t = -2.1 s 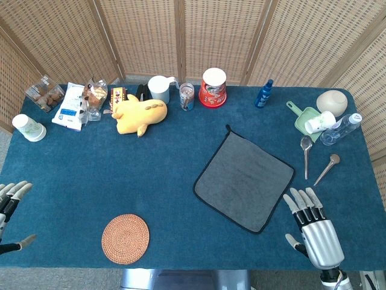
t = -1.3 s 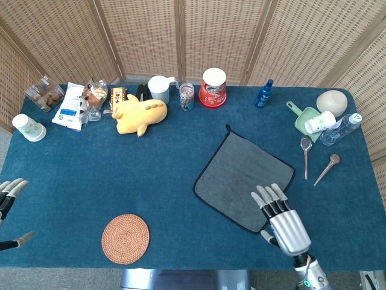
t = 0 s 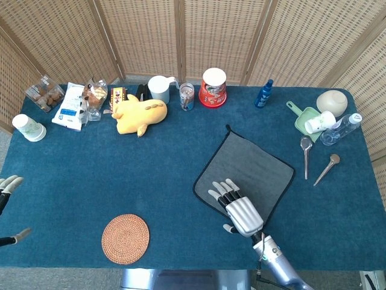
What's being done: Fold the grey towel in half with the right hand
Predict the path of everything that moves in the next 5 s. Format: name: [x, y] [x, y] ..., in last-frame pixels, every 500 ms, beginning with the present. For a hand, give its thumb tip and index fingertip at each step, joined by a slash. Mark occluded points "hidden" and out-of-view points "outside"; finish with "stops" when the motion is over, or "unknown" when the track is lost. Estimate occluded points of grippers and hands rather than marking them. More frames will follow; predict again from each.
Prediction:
right robot hand: [224, 225]/[209, 191] [218, 222]/[203, 190] [214, 221]/[201, 192] [212, 220]/[198, 191] [214, 219]/[200, 190] [216, 210]/[204, 189] [219, 214]/[205, 190] [222, 215]/[208, 188] [225, 213]/[215, 195] [226, 211]/[222, 207] [224, 210]/[223, 209]

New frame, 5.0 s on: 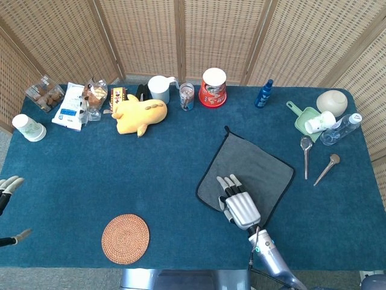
grey and blue towel: [245, 182] [245, 178] [247, 173] [249, 169] [250, 166] [251, 164] stops
right robot hand: [224, 210]/[223, 209] [226, 199]/[224, 196] [230, 182]/[228, 180] [236, 168]/[234, 167] [241, 158]/[239, 157] [244, 154]/[242, 152] [247, 148]/[244, 144] [249, 148]/[245, 124] [256, 158]/[253, 121] [250, 177]/[243, 139] [245, 190]/[232, 153]

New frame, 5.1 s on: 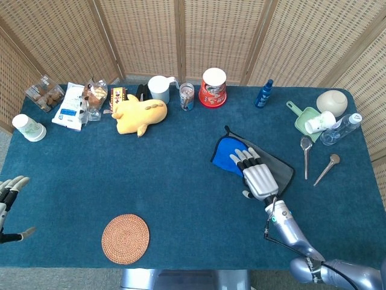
right robot hand: [244, 192]/[230, 155] [247, 192]/[233, 157] [250, 187]/[239, 164] [249, 179]/[245, 172] [251, 174]/[250, 171] [259, 169]/[258, 166] [266, 166]/[265, 163] [265, 168]/[264, 165] [265, 183]/[258, 155] [261, 187]/[253, 151] [257, 183]/[251, 159]

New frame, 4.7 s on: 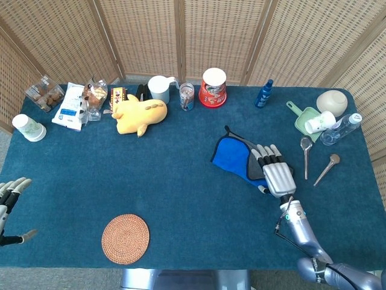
right robot hand: [259, 187]/[252, 150] [255, 179]/[251, 166] [254, 178]/[252, 174] [257, 176]/[255, 174] [265, 171]/[264, 168] [278, 166]/[277, 163] [286, 165]/[286, 161] [278, 170]/[288, 142] [264, 168]/[267, 158] [260, 164]/[260, 160] [261, 163]/[259, 150]

